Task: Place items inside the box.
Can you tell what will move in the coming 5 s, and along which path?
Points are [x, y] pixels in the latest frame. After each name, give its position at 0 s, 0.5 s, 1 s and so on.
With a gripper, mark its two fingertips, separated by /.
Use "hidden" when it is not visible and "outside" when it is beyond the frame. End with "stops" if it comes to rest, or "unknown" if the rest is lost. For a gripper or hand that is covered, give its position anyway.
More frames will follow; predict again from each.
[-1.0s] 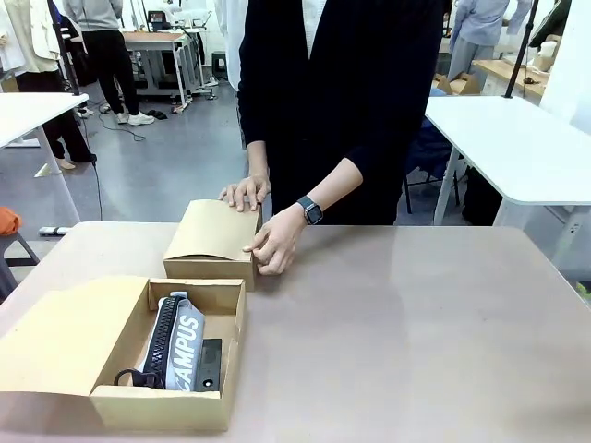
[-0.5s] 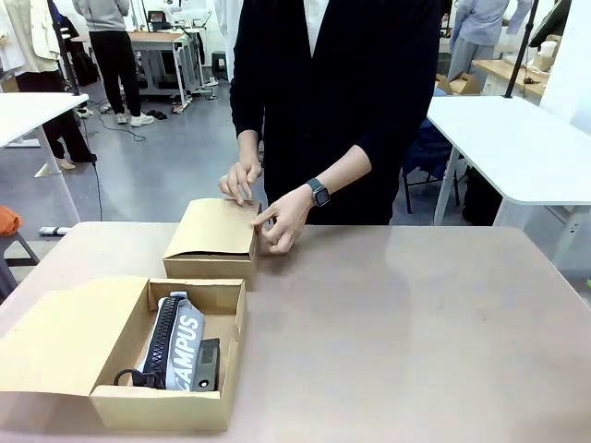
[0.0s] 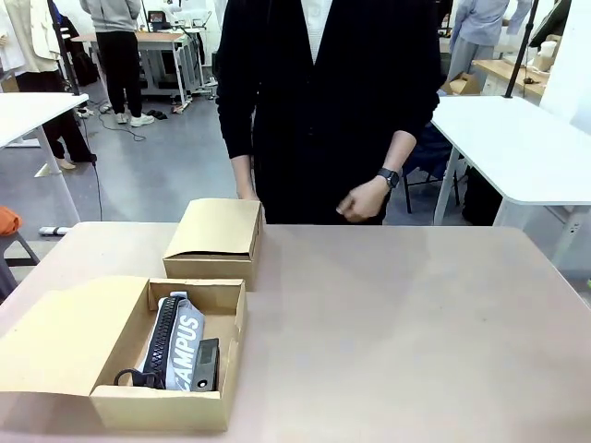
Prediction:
cardboard box with hinged lid: [131, 351] [131, 351] [131, 351] [131, 351] [132, 350] [134, 350] [141, 346] [146, 340] [169, 337] [189, 350] [192, 357]
grey CAMPUS pencil case: [171, 347] [171, 347] [171, 347] [171, 347] [171, 347] [173, 348] [190, 353] stops
black rectangular device: [209, 366] [209, 366] [209, 366] [209, 366] [209, 366] [210, 368] [231, 374] stops
robot's left gripper: outside outside outside outside [37, 313]/[37, 288] [49, 316]/[57, 292] [29, 292]/[50, 269] [31, 288]/[65, 262] [57, 303]/[111, 272] [144, 325]/[178, 295] [172, 341]/[196, 309]

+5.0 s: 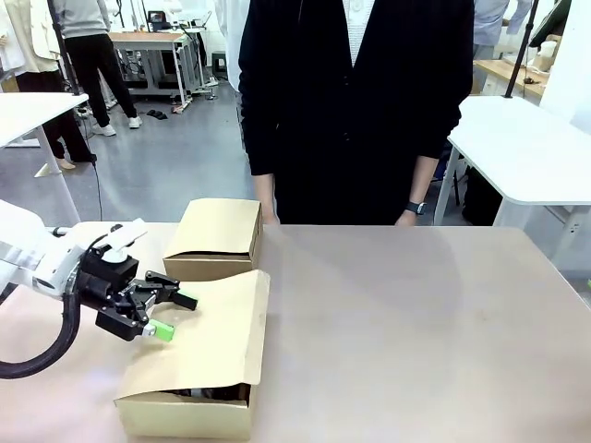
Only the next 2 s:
robot's left gripper: [172, 341]/[196, 309] [157, 312]/[184, 281] outside/[51, 265] [32, 236]/[58, 267] [18, 235]/[53, 261]

